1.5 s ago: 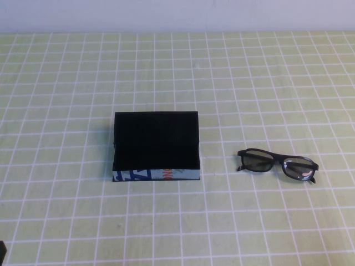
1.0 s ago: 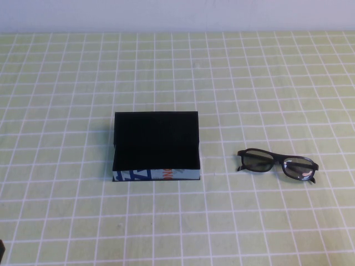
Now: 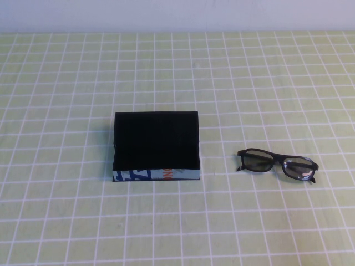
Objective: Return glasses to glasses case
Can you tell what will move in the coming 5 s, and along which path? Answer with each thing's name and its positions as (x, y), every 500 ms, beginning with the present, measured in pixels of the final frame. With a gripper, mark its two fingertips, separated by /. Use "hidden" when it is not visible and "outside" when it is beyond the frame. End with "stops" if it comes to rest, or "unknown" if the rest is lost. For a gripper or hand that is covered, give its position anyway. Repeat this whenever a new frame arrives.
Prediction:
robot's left gripper: outside outside outside outside outside (3, 191)/(3, 191) (9, 190)/(9, 190) stops
robot's right gripper: outside outside outside outside outside (346, 121)/(346, 121) (289, 144)/(300, 135) (260, 147)/(272, 138) (253, 150)/(265, 142) (256, 154)/(264, 144) (252, 162)/(259, 156)

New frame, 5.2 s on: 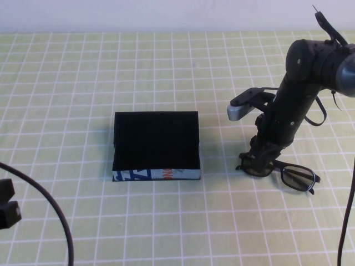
black-framed glasses: (278, 171) (257, 136) (201, 123) (166, 136) (161, 151) (159, 157) (159, 158) (159, 158) (159, 158) (159, 161) (160, 162)
black glasses case with printed side: (156, 146) (156, 146) (156, 146) (157, 146) (158, 146) (158, 146) (158, 146) (158, 146) (158, 146) (159, 147) (157, 155)
robot's left gripper: (9, 188)/(9, 188) (9, 188)/(9, 188) (9, 187)/(9, 187) (9, 189)/(9, 189) (9, 189)/(9, 189) (9, 190)/(9, 190) (64, 197)/(64, 197) (115, 185)/(115, 185) (130, 188)/(130, 188) (137, 183)/(137, 183) (138, 183)/(138, 183)
robot's right gripper: (255, 170)/(262, 164) (253, 150)/(253, 150) (175, 100)/(175, 100) (148, 135)/(148, 135) (146, 145)/(147, 143) (141, 138)/(143, 130) (159, 70)/(159, 70) (179, 76)/(179, 76) (191, 103)/(191, 103) (177, 110)/(177, 110) (151, 118)/(151, 118)

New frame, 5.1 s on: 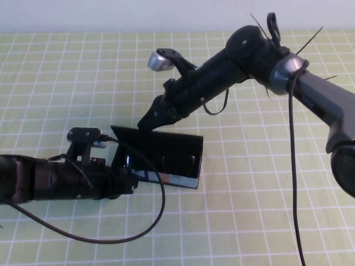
robot's left gripper: (138, 183)/(138, 183) (149, 203)/(149, 203) (100, 249)/(100, 249) outside outside outside outside outside outside outside outside
robot's right gripper: (141, 126)/(141, 126) (144, 158)/(144, 158) (137, 121)/(137, 121) outside outside outside outside outside (354, 222)/(354, 222) (354, 225)/(354, 225) (354, 225)/(354, 225)

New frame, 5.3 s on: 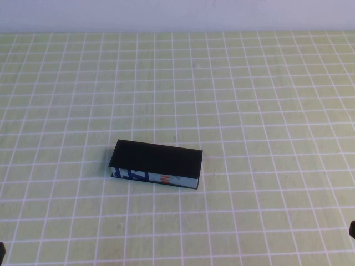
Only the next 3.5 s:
robot's right gripper: (354, 225)/(354, 225) outside outside outside outside outside stops

